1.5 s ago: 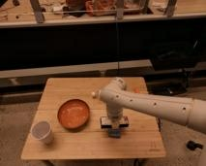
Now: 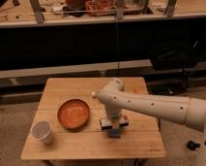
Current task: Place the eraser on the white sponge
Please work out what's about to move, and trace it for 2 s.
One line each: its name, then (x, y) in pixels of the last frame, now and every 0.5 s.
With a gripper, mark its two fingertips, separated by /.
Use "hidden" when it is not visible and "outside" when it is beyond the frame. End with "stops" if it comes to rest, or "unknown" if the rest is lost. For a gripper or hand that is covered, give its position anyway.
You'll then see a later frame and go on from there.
robot's right gripper: (115, 124)/(116, 126) (115, 125)/(115, 127) (115, 127)/(115, 129) (116, 125)/(116, 132) (116, 119)/(116, 138)

